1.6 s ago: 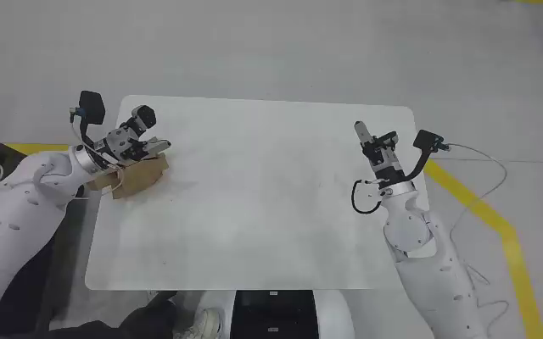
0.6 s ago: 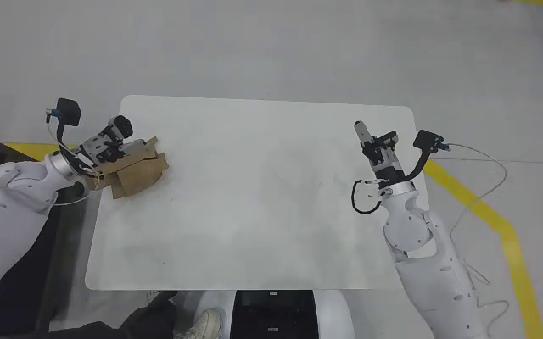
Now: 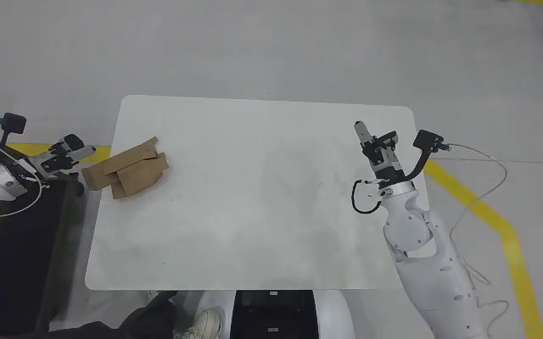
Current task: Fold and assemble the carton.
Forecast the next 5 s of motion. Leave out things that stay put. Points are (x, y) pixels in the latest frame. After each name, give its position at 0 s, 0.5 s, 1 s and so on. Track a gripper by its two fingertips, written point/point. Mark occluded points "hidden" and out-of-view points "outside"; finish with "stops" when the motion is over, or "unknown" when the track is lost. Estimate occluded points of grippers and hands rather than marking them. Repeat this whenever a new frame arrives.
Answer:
brown cardboard carton: (129, 169) (129, 169) (129, 169) (129, 169) (130, 168) (131, 164) (135, 150) (159, 141) (202, 146) (228, 145) (230, 143)
robot's left gripper: (81, 141)/(94, 150) (80, 141)/(93, 150) (63, 166)/(80, 160) (73, 181)/(92, 164) (85, 178)/(96, 166) (89, 169)/(89, 168) (84, 142)/(84, 141) (103, 126)/(103, 126) (155, 125)/(155, 125) (185, 114)/(185, 114) (185, 114)/(185, 114)

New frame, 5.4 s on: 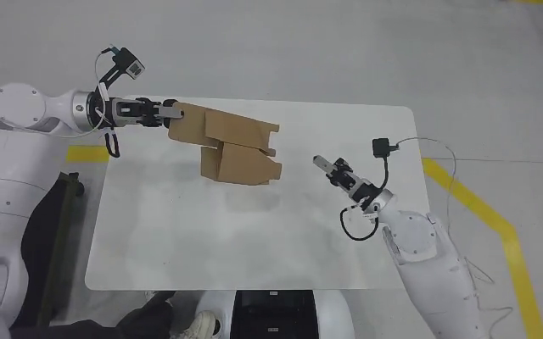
brown cardboard carton: (230, 143) (230, 143) (231, 144) (236, 148) (239, 151) (240, 149) (243, 149) (245, 154) (243, 152) (243, 150) (250, 155)
robot's left gripper: (185, 114)/(185, 114) (185, 114)/(185, 114) (186, 114)/(186, 114) (198, 125)/(198, 125) (198, 123)/(198, 123) (198, 121)/(198, 120) (202, 121)/(202, 121) (206, 125)/(206, 125) (203, 122)/(203, 122) (203, 120)/(203, 120) (205, 126)/(206, 123)
robot's right gripper: (315, 159)/(329, 163) (305, 172)/(299, 176) (305, 170)/(294, 176) (309, 162)/(285, 172) (316, 155)/(289, 169) (312, 157)/(282, 171) (316, 159)/(284, 170) (301, 160)/(277, 174) (279, 165)/(273, 169) (273, 169)/(272, 170) (276, 167)/(276, 168)

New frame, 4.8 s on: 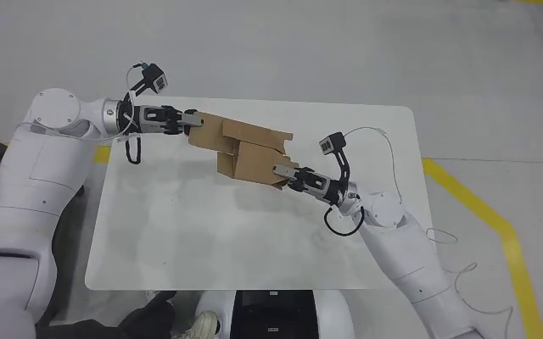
brown cardboard carton: (243, 151) (260, 160) (267, 165) (264, 165) (261, 160) (253, 162) (245, 165) (241, 162) (236, 158) stops
robot's left gripper: (204, 122)/(204, 122) (190, 118)/(192, 109) (188, 149)/(185, 157) (194, 156)/(191, 165) (202, 164)/(195, 155) (218, 158)/(214, 137) (224, 161)/(219, 138) (230, 162)/(221, 134) (233, 164)/(226, 139) (236, 159)/(235, 148) (237, 159)/(236, 148)
robot's right gripper: (274, 168)/(273, 168) (279, 170)/(279, 170) (285, 171)/(285, 171) (282, 171)/(282, 171) (277, 170)/(277, 170) (275, 169)/(274, 169) (268, 170)/(268, 170) (262, 169)/(262, 169) stops

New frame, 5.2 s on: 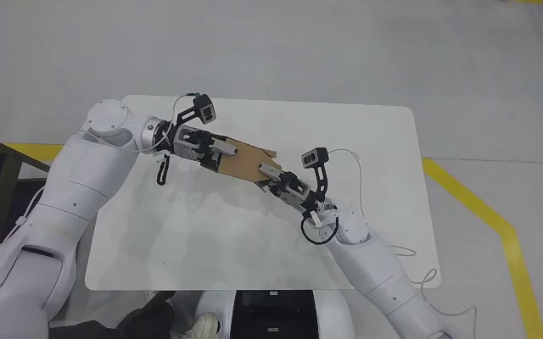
brown cardboard carton: (237, 159) (238, 157) (240, 157) (242, 158) (245, 166) (240, 169) (240, 170) (241, 167) (242, 170) (243, 172) (242, 180)
robot's left gripper: (238, 159)/(237, 150) (238, 154)/(238, 153) (235, 153)/(235, 152) (239, 156)/(239, 156) (241, 164)/(241, 164) (241, 170)/(241, 169) (242, 171)/(242, 171) (240, 166)/(240, 166) (240, 165)/(240, 164) (242, 170)/(241, 170) (244, 180)/(244, 179)
robot's right gripper: (259, 166)/(259, 166) (258, 166)/(258, 166) (292, 158)/(262, 170) (318, 164)/(282, 175) (332, 164)/(285, 174) (317, 164)/(268, 176) (282, 167)/(248, 178) (310, 164)/(268, 171) (302, 164)/(264, 175) (314, 155)/(275, 162) (313, 149)/(276, 160)

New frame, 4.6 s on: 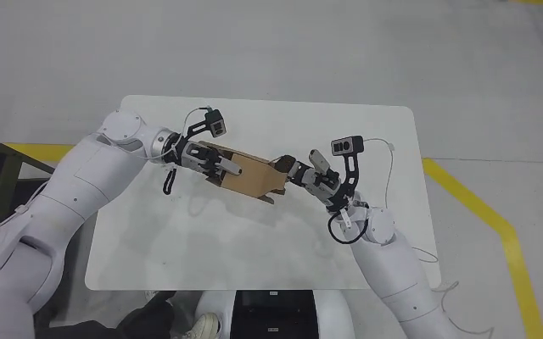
brown cardboard carton: (243, 173) (242, 181) (240, 190) (233, 193) (241, 181) (240, 171) (238, 163) (238, 156) (241, 152) (245, 158) (248, 166)
robot's left gripper: (242, 173)/(242, 172) (243, 181)/(243, 181) (242, 183)/(242, 183) (242, 179)/(242, 179) (240, 178)/(240, 178) (236, 164)/(236, 164) (235, 156)/(235, 156) (237, 150)/(237, 149) (235, 145)/(235, 144) (239, 153)/(239, 153) (240, 160)/(240, 159)
robot's right gripper: (315, 154)/(276, 161) (312, 148)/(275, 159) (300, 154)/(267, 166) (297, 157)/(261, 173) (318, 146)/(276, 158) (322, 156)/(280, 165) (294, 171)/(256, 184) (268, 182)/(236, 195) (282, 189)/(249, 191) (313, 188)/(286, 191) (318, 184)/(298, 189)

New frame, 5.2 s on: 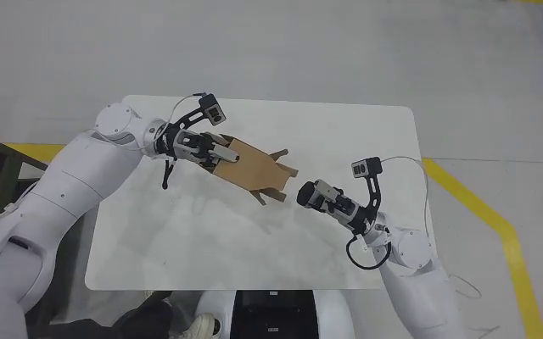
brown cardboard carton: (249, 168) (247, 171) (248, 175) (255, 177) (259, 179) (258, 179) stops
robot's left gripper: (240, 160)/(240, 159) (242, 155)/(241, 155) (238, 163)/(238, 163) (245, 165)/(245, 165) (251, 167)/(250, 166) stops
robot's right gripper: (318, 184)/(298, 189) (314, 183)/(297, 187) (309, 188)/(300, 192) (296, 195)/(288, 198) (287, 198)/(279, 199) (291, 195)/(277, 194) (282, 197)/(272, 196) (274, 198)/(270, 196) (270, 195)/(270, 195) (268, 190)/(271, 190) (268, 188)/(275, 188)

